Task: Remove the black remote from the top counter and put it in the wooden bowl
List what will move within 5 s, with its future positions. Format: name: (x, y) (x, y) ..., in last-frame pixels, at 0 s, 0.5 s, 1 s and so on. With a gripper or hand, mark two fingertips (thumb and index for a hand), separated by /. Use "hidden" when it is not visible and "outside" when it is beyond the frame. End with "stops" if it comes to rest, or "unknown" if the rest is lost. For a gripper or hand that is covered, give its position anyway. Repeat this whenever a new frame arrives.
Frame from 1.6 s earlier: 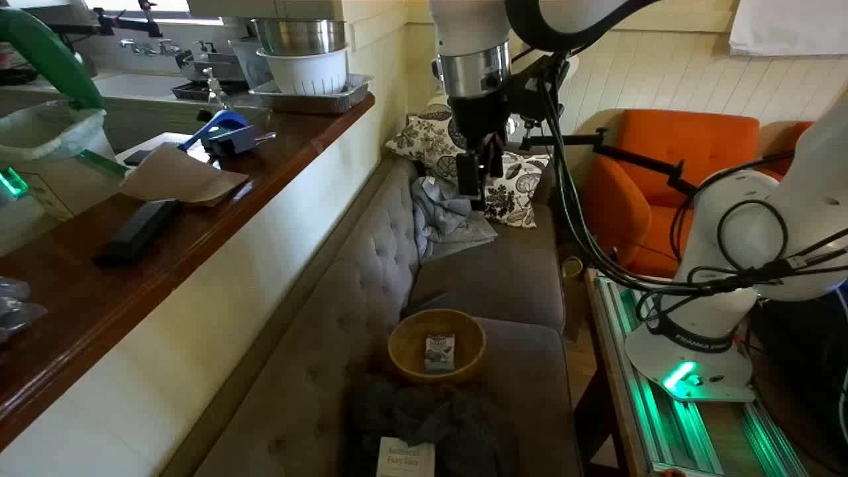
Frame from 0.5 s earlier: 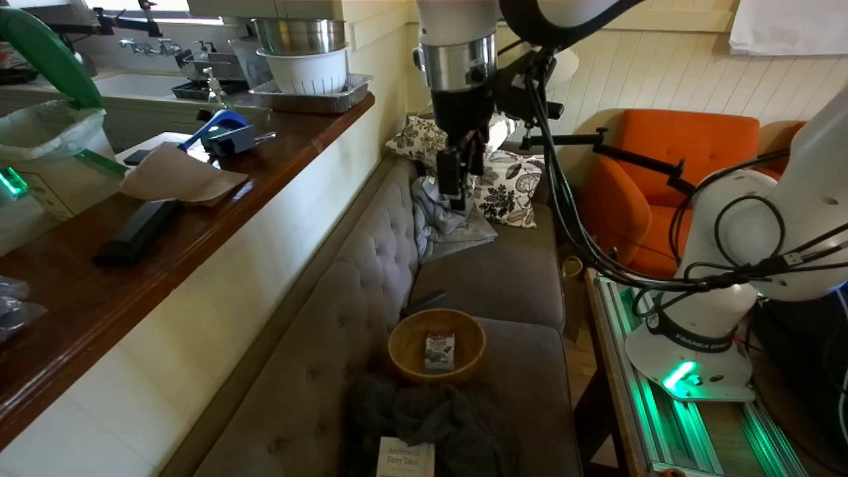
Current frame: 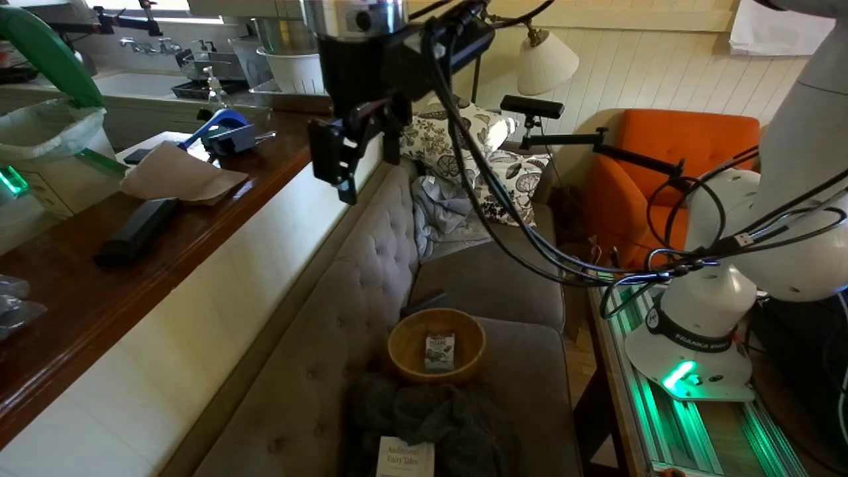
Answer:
gripper: (391, 162)/(351, 198) (331, 164)/(268, 191) (330, 167)/(268, 195) (302, 176)/(228, 194) (233, 184)/(143, 185) (203, 184)/(110, 184) (205, 188)/(116, 188) (186, 215)/(103, 212) (182, 197)/(101, 194) (175, 199)/(93, 206) (171, 228)/(90, 245)

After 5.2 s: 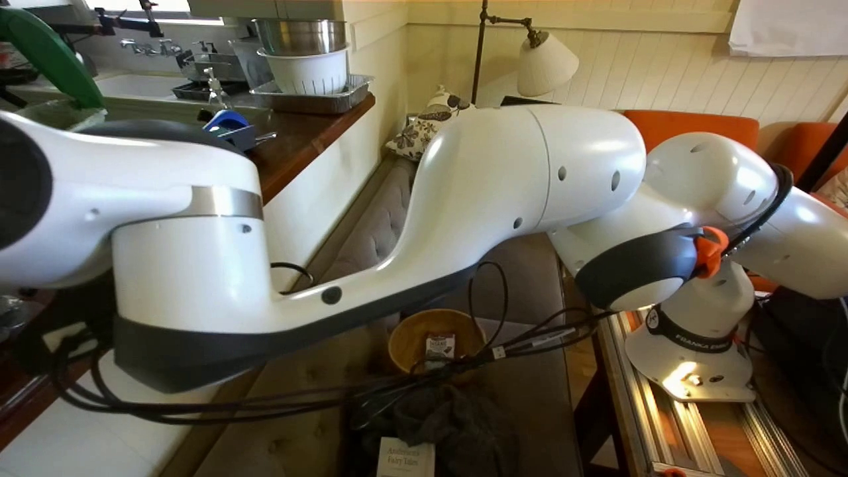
black remote: hidden hidden hidden (138, 232) (138, 232) (142, 228) (144, 229) (147, 228) (145, 227) (143, 226) (119, 209)
gripper: (157, 241)/(73, 262) (133, 232)/(43, 255) (140, 219)/(56, 241) (154, 247)/(79, 276) (161, 251)/(88, 279) (219, 230)/(157, 244) (209, 236)/(143, 250) (180, 250)/(108, 270) (171, 249)/(98, 270) (189, 223)/(124, 236) (172, 227)/(127, 236)

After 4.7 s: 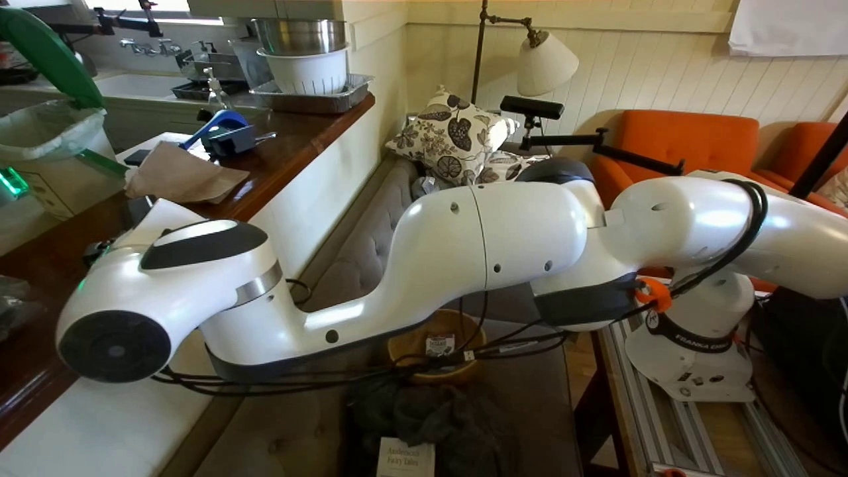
black remote: (142, 225) (108, 200) (75, 176) hidden hidden hidden hidden hidden (388, 139) (376, 176) (326, 199)
gripper: (187, 223)/(126, 235) (168, 230)/(122, 239) (113, 190)/(50, 193) (177, 143)/(128, 150) (273, 146)/(240, 156) (295, 161)/(264, 170) (338, 126)/(314, 141) (363, 100)/(344, 122) (397, 112)/(375, 135) (385, 154)/(358, 172) (326, 183)/(297, 194)

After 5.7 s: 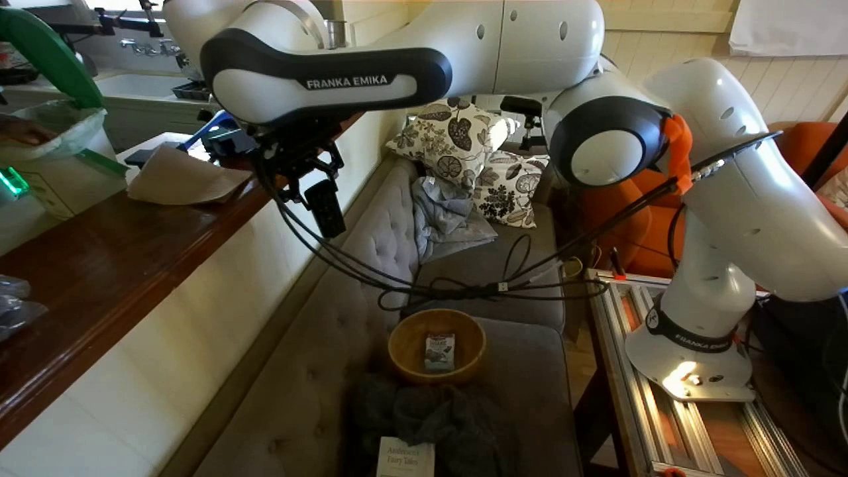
black remote: (325, 207) (348, 191) (370, 196) (394, 224) (419, 261) (440, 291) (420, 309) (424, 313) (428, 318) (435, 328) (442, 339)
human hand: (36, 142)/(54, 136) (17, 138)/(31, 143) (23, 142)/(41, 142) outside outside outside outside outside outside outside outside
gripper: (335, 189)/(310, 205) (357, 166)/(341, 184) (375, 171)/(366, 187) (402, 200)/(393, 211) (436, 242)/(425, 250) (453, 273)/(436, 280) (437, 292)/(415, 298) (443, 301)/(422, 306) (442, 311)/(422, 313) (437, 314)/(417, 315) (445, 323)/(425, 323)

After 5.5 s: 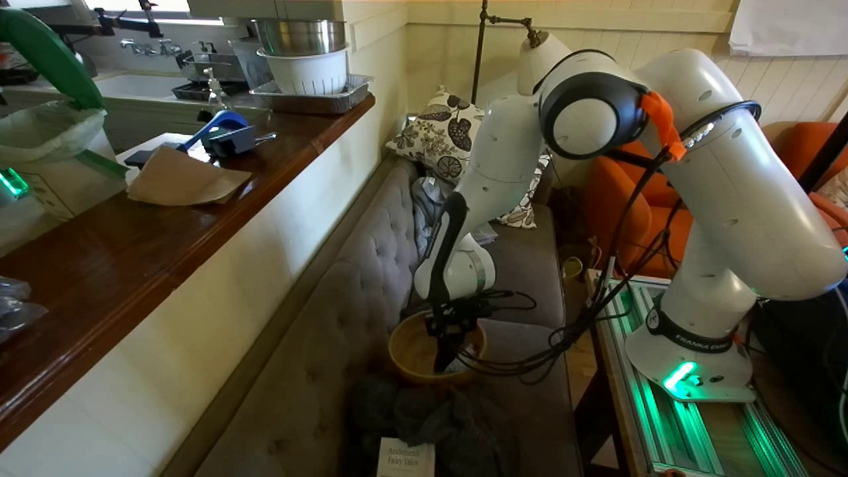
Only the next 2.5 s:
black remote: (448, 348) (441, 344) (423, 340) (426, 349) (429, 352) (432, 355)
small printed box: (453, 358) (446, 356) (435, 356) (439, 357) stops
gripper: (460, 340)/(440, 343) (456, 338)/(435, 342) (431, 329)/(411, 330) (441, 322)/(421, 323) (453, 326)/(430, 332) (467, 325)/(438, 340)

